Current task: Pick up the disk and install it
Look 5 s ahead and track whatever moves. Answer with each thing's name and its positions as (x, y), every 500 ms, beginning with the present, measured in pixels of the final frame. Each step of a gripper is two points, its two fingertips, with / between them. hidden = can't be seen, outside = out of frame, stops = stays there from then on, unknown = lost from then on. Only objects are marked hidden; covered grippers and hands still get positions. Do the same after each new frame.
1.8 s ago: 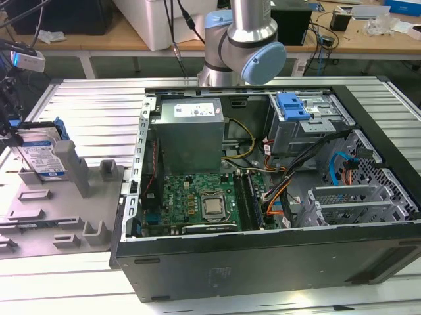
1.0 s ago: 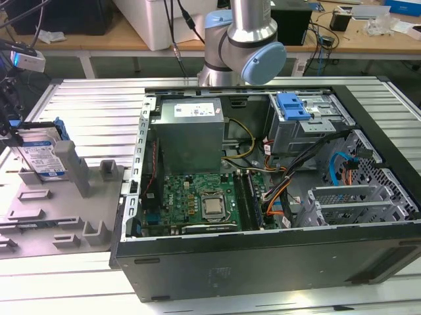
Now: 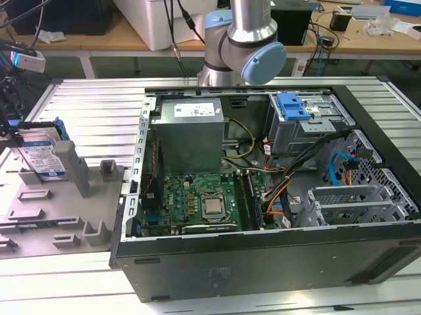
hard drive in blue caddy: (45, 152) (45, 151) (45, 151) (45, 151) (45, 150) (44, 149) (43, 148) (42, 146) (41, 145) (40, 143) (38, 140)
gripper: (22, 139)/(16, 151) (22, 139)/(16, 151) (22, 140)/(17, 150) (22, 141)/(17, 150) (22, 140)/(16, 149) (21, 139)/(16, 148) (19, 137)/(14, 147) (18, 135)/(13, 145) (17, 134)/(12, 144) (17, 133)/(11, 142) (15, 130)/(10, 140)

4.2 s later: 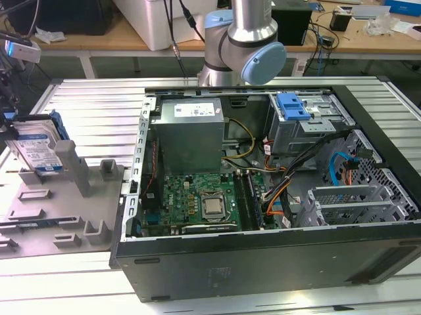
hard drive in blue caddy: (41, 144) (39, 142) (38, 139) (36, 137) (34, 133) (32, 130) (29, 125) (26, 119) (25, 113) (23, 108) (21, 104)
gripper: (17, 134)/(12, 143) (16, 132)/(11, 142) (14, 129)/(8, 139) (12, 126)/(6, 135) (9, 121)/(3, 131) (6, 117)/outside (2, 111)/outside outside outside outside outside

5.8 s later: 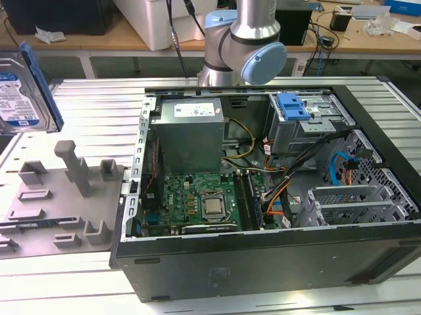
hard drive in blue caddy: (18, 91) (16, 86) (14, 78) (14, 68) (16, 63) (19, 61) (20, 60) (20, 60) (27, 60) (35, 60) (43, 60)
gripper: outside outside outside outside outside outside outside outside outside (1, 42)/outside (12, 41)/(4, 49)

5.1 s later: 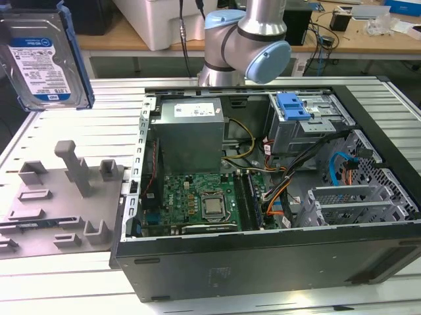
hard drive in blue caddy: (45, 60) (59, 61) (73, 63) (87, 64) (100, 65) (122, 68) (144, 70) (165, 74) (189, 79) (208, 85) (223, 91)
gripper: (14, 40)/(6, 49) (27, 40)/(20, 48) (42, 41)/(36, 49) (57, 42)/(51, 50) (77, 44)/(73, 52) (100, 45)/(97, 54) (124, 48)/(123, 57) (144, 51)/(143, 60) (171, 56)/(172, 66) (184, 60)/(186, 71) (197, 65)/(200, 76)

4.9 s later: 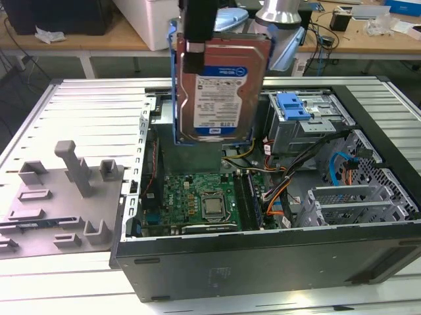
hard drive in blue caddy: (220, 89) (235, 96) (246, 101) (250, 103) (254, 105) (257, 106) (260, 105) (262, 105) stops
gripper: (194, 64)/(197, 75) (208, 70)/(212, 82) (224, 76)/(228, 88) (230, 78)/(235, 91) (231, 78)/(236, 91) (231, 78)/(236, 91) (232, 78)/(237, 91) (236, 78)/(241, 91) stops

